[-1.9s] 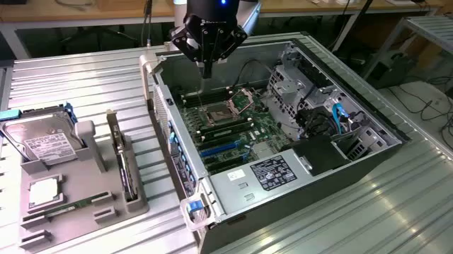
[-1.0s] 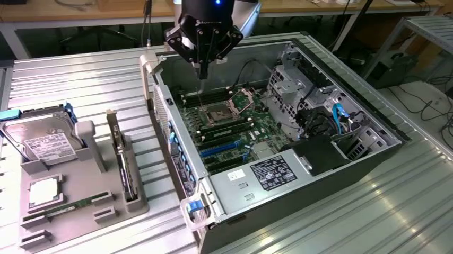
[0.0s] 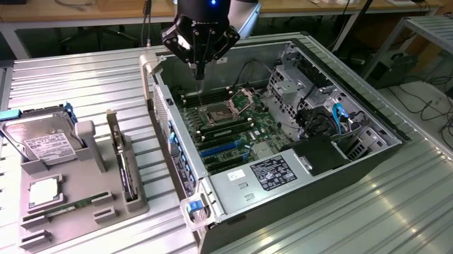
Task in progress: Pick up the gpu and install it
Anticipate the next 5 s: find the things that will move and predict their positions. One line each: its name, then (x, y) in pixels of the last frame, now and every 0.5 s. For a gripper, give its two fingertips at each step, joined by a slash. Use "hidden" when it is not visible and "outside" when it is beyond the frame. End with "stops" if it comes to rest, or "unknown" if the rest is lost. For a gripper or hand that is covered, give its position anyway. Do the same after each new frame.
gripper: (199, 77)/(198, 77) (197, 78)/(197, 78) (195, 78)/(194, 78) (193, 79)/(192, 79) (191, 79)/(191, 79) (189, 80)/(188, 80) (186, 81)/(186, 81) (185, 81)/(184, 81) (182, 82)/(182, 82) (180, 82)/(180, 83) (177, 83)/(177, 83)

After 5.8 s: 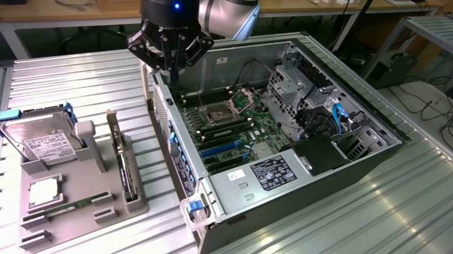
gripper: (174, 84)/(173, 84) (172, 85)/(171, 85) (169, 86)/(169, 86) (167, 86)/(167, 86) (165, 87)/(164, 87) (161, 88)/(161, 88) (159, 89)/(159, 89) (157, 89)/(157, 89) (155, 90)/(154, 90) (150, 92)/(150, 92) (145, 93)/(145, 94)

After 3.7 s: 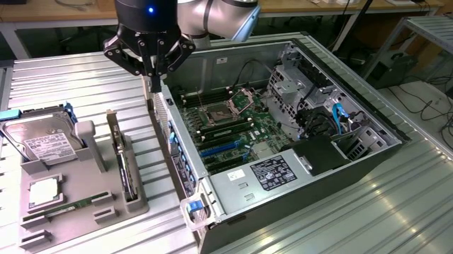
gripper: (156, 90)/(156, 90) (153, 91)/(153, 91) (148, 92)/(148, 93) (144, 94)/(143, 94) (139, 97)/(138, 97) (134, 100)/(134, 100) (130, 102)/(129, 102) (126, 104)/(125, 104) (121, 107)/(120, 107) (115, 110)/(114, 110) (109, 113)/(108, 113)

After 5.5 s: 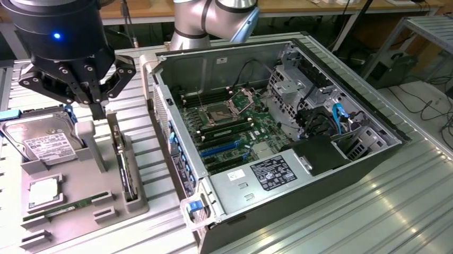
gripper: (101, 116)/(100, 116) (98, 117)/(97, 117) (95, 118)/(95, 118) (93, 118)/(92, 118) (90, 119)/(89, 119) (88, 119)/(87, 119) (92, 118)/(78, 121) (97, 117)/(68, 122) (103, 114)/(56, 123) (105, 115)/(59, 125) (118, 114)/(73, 123)

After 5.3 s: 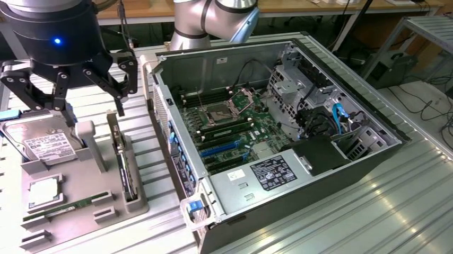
gripper: (119, 114)/(75, 123) (120, 114)/(76, 123) (116, 116)/(82, 124) (118, 119)/(85, 126) (118, 122)/(86, 129) (119, 123)/(86, 130) (120, 124)/(88, 131) (120, 125)/(88, 133) (121, 128)/(90, 135) (123, 131)/(92, 138) (123, 132)/(93, 139)

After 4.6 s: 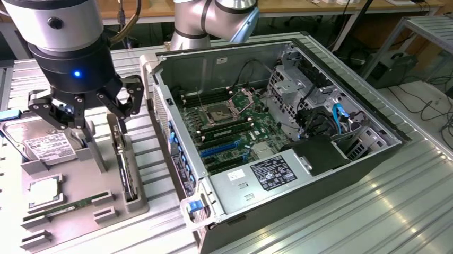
gripper: (123, 131)/(92, 138) (123, 133)/(93, 140) (124, 134)/(94, 142) (126, 135)/(92, 143) (127, 136)/(92, 144) (127, 139)/(93, 147) (128, 142)/(95, 150) (129, 145)/(96, 153) (130, 147)/(97, 155) (130, 149)/(98, 157) (130, 151)/(99, 159)

